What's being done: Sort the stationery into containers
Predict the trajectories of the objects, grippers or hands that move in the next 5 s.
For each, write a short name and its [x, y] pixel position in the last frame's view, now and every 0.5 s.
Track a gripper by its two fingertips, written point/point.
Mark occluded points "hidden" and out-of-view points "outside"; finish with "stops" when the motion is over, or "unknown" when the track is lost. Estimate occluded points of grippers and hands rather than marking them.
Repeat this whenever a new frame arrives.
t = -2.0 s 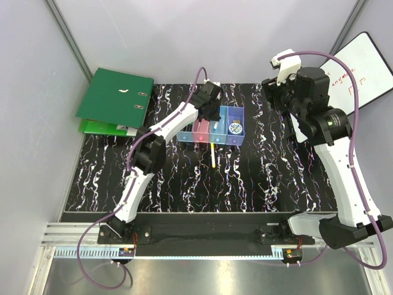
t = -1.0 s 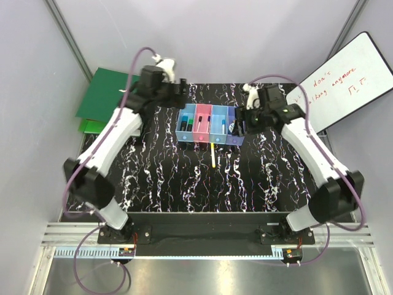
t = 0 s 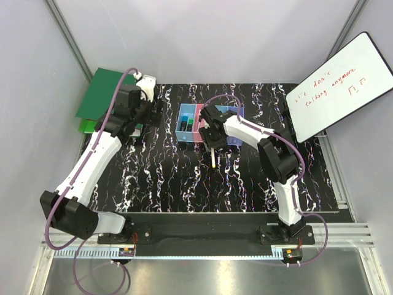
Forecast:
white marker with yellow cap: [213, 155] [213, 155] [212, 156] [213, 154] [216, 138] [224, 113] [223, 115] [218, 121] [213, 123] stops
robot's left gripper: [137, 109]/[159, 115] [135, 107]/[158, 113] [132, 106]/[155, 113] [127, 101]/[150, 108] [131, 105]/[153, 111] stops
robot's right gripper: [208, 152]/[217, 149] [208, 155]/[217, 152] [210, 150]/[213, 149] [211, 149]/[211, 149] [209, 129]/[209, 129] [226, 99]/[226, 99] [221, 103]/[221, 103] [217, 116]/[217, 116] [214, 117]/[218, 115] [212, 115]/[216, 113] [205, 125]/[210, 123]

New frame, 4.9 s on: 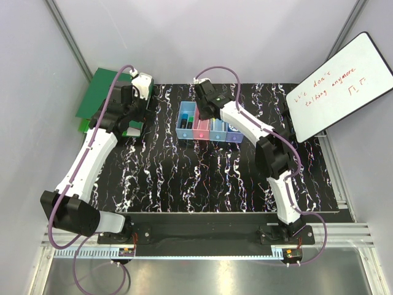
white marker with yellow cap: [214, 124] hidden hidden hidden hidden hidden hidden hidden hidden [212, 144] [212, 144]
four-compartment stationery organizer: [210, 122] [210, 122] [208, 125] [204, 134] [204, 138] [208, 140] stops
white marker with light blue cap: [223, 125] [223, 125] hidden hidden [217, 141] [221, 142] stops
robot's left gripper: [132, 106]/[154, 114] [132, 106]/[154, 114] [132, 106]/[154, 114] [132, 105]/[154, 114] [131, 103]/[153, 112] [132, 100]/[154, 109] [132, 99]/[154, 109] [132, 100]/[154, 109] [132, 100]/[154, 109] [132, 100]/[154, 109] [128, 99]/[151, 109]
robot's right gripper: [204, 117]/[209, 115] [206, 128]/[211, 126] [207, 131]/[212, 130] [205, 142]/[209, 140] [208, 147]/[208, 147] [210, 149]/[210, 149] [211, 150]/[211, 150] [210, 150]/[210, 150] [206, 149]/[211, 149] [208, 144]/[214, 143] [197, 114]/[215, 109]

